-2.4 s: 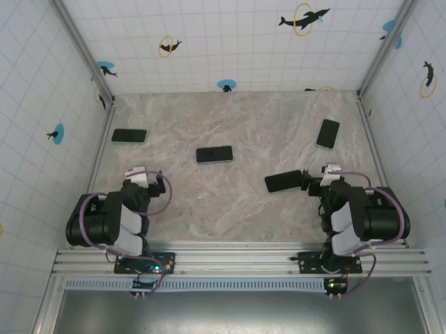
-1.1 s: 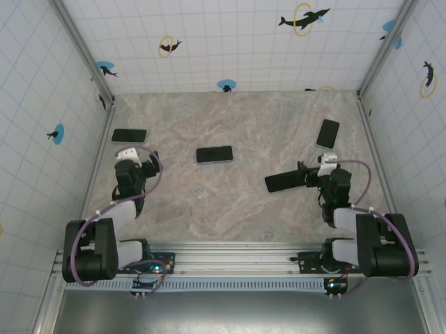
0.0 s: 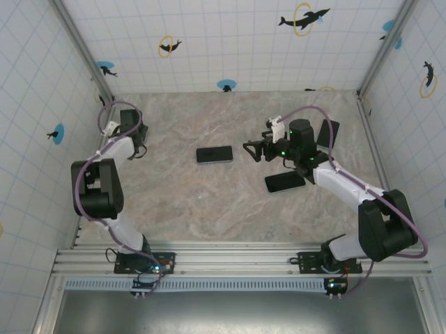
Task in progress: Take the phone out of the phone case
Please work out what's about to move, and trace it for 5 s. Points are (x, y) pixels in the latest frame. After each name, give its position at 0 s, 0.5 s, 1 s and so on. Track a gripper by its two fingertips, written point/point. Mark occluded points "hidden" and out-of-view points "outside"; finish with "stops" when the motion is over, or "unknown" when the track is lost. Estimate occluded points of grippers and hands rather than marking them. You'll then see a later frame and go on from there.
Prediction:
black smartphone: (129, 136) (129, 136) (129, 136) (129, 136) (129, 136) (130, 136) (132, 139) (132, 139) (145, 137) (167, 134) (190, 130)
light blue phone case: (129, 136) (129, 136) (129, 136) (129, 136) (129, 136) (130, 137) hidden hidden hidden hidden (190, 131)
robot's left gripper: (127, 150)/(136, 129) (125, 147)/(134, 127) (127, 145)/(136, 127) (127, 144)/(136, 126) (127, 145)/(137, 129) (126, 146)/(137, 130) (127, 155)/(137, 140) (126, 152)/(136, 140) (127, 150)/(138, 138) (143, 137)/(155, 124) (179, 132)/(194, 121)
robot's right gripper: (244, 145)/(261, 135) (241, 150)/(257, 141) (243, 147)/(260, 139) (252, 136)/(267, 132) (256, 136)/(269, 134) (256, 135)/(267, 133) (254, 136)/(264, 134) (255, 139)/(265, 138) (256, 139)/(266, 139) (244, 140)/(255, 142) (227, 144)/(236, 147)

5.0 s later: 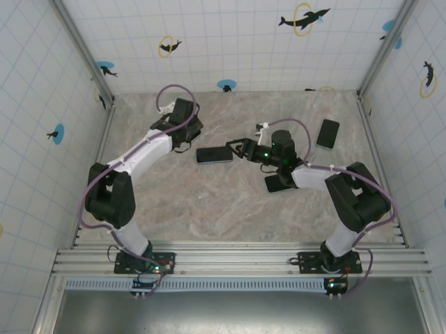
black smartphone: (190, 130) (208, 134) (216, 135) (218, 133) (221, 125) (223, 121) (223, 119) (223, 117) (223, 115) (223, 113) (224, 111)
light blue phone case: (190, 131) (208, 135) (216, 135) (218, 134) (221, 125) (223, 122) (223, 119) (223, 117) (223, 115) (223, 113) (224, 112)
robot's left gripper: (180, 132)/(194, 121) (201, 136)/(216, 126) (206, 137)/(222, 128) (204, 137)/(224, 126) (195, 130)/(211, 118) (208, 117)/(214, 107) (216, 116)/(218, 110) (218, 113)/(219, 111) (217, 108)/(218, 107) stops
robot's right gripper: (227, 144)/(236, 147) (218, 144)/(224, 147) (218, 142)/(220, 143) (218, 141)/(219, 142) (225, 137)/(225, 138) (228, 134)/(228, 135) (227, 132)/(228, 133) (227, 132)/(227, 133) (227, 131)/(227, 135) (225, 134)/(226, 136) (224, 135)/(225, 136)

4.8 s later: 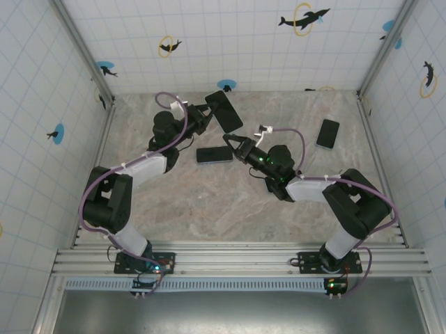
black smartphone: (224, 111) (225, 111) (225, 111) (225, 112) (224, 112) (222, 118) (220, 123) (220, 125) stops
light blue phone case: (224, 112) (225, 112) (225, 112) (225, 112) (224, 112) (222, 118) (220, 123) (220, 125) stops
robot's left gripper: (217, 106)/(217, 105) (218, 106)/(218, 105) (218, 106)/(218, 105) (219, 107)/(218, 105) (218, 108)/(218, 107) (213, 109)/(214, 108) (216, 115)/(217, 115) (216, 116)/(217, 117) stops
robot's right gripper: (224, 135)/(225, 137) (224, 133)/(224, 133) (224, 133)/(224, 133) (224, 135)/(225, 135) (225, 137)/(227, 136) (238, 139)/(243, 135) (231, 151)/(232, 143) (226, 155)/(225, 150) (222, 152)/(222, 149) (222, 154)/(222, 152) (223, 155)/(222, 153)

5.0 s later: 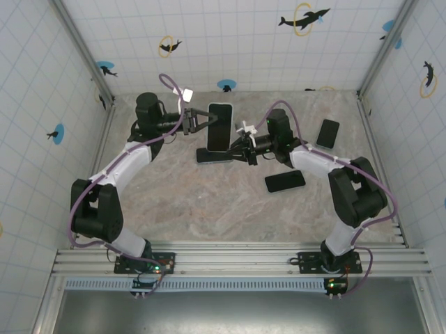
black smartphone: (220, 127) (222, 127) (224, 127) (224, 123) (219, 120) (218, 119) (218, 119) (220, 120) (222, 119) (226, 117) (228, 116)
light blue phone case: (220, 127) (222, 127) (224, 127) (224, 123) (219, 120) (218, 119) (218, 119) (220, 120) (222, 120) (226, 118) (228, 117)
robot's left gripper: (218, 118)/(218, 119) (221, 117)/(221, 118) (222, 116)/(222, 116) (223, 114)/(223, 114) (212, 111)/(212, 110) (210, 112)/(210, 111) (211, 113)/(211, 112) (212, 115)/(212, 114) (214, 116)/(212, 108) (217, 128)/(216, 119) (229, 139)/(228, 129)
robot's right gripper: (223, 154)/(222, 153) (224, 149)/(224, 147) (226, 148)/(226, 144) (227, 140)/(227, 135) (224, 132)/(225, 133) (225, 131)/(225, 133) (228, 130)/(228, 132) (229, 131)/(229, 132) (231, 130)/(231, 131) (234, 127)/(234, 128) (235, 126)/(235, 127)

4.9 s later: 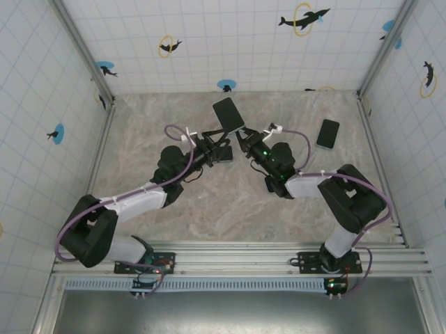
black smartphone: (229, 115) (227, 117) (228, 117) (232, 117) (236, 116) (237, 118) (237, 122) (218, 127) (184, 129) (164, 137) (152, 144)
light blue phone case: (229, 116) (227, 118) (228, 117) (232, 117) (236, 117) (238, 116) (239, 115) (242, 113) (237, 113) (223, 117) (214, 119)
robot's left gripper: (229, 139)/(228, 130) (232, 137)/(231, 128) (232, 135)/(230, 126) (234, 136)/(231, 128) (236, 132)/(233, 126) (238, 128)/(237, 127) (238, 130)/(238, 129) (222, 137)/(221, 136) (184, 138)/(184, 137) (164, 146)/(164, 146) (150, 154)/(151, 153)
robot's right gripper: (235, 125)/(235, 126) (234, 127)/(234, 128) (234, 126)/(234, 127) (236, 129)/(236, 130) (239, 129)/(239, 129) (239, 130)/(239, 131) (242, 130)/(243, 130) (244, 125)/(244, 125) (242, 126)/(243, 127) (228, 130)/(228, 130) (218, 132)/(219, 133)

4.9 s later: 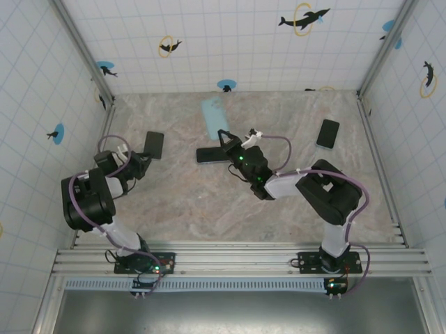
light blue phone case: (215, 118) (208, 121) (207, 125) (207, 125) (206, 126) (206, 126) (206, 128) (202, 130) (193, 135) (187, 138) (186, 139)
robot's left gripper: (153, 154)/(153, 153) (147, 152)/(147, 151) (148, 154)/(148, 153) (148, 158)/(148, 153) (147, 160)/(148, 149) (145, 163)/(147, 152) (142, 164)/(145, 153) (134, 169)/(140, 157) (136, 165)/(142, 153) (164, 154)/(169, 146) (172, 148)/(177, 142)
robot's right gripper: (220, 131)/(221, 132) (213, 133)/(214, 134) (213, 136)/(213, 137) (212, 136)/(213, 137) (212, 136)/(213, 137) (212, 137)/(213, 138) (211, 138)/(212, 139) (209, 142)/(210, 143) (197, 142)/(198, 143) (192, 147)/(193, 148) (191, 148)/(192, 148)

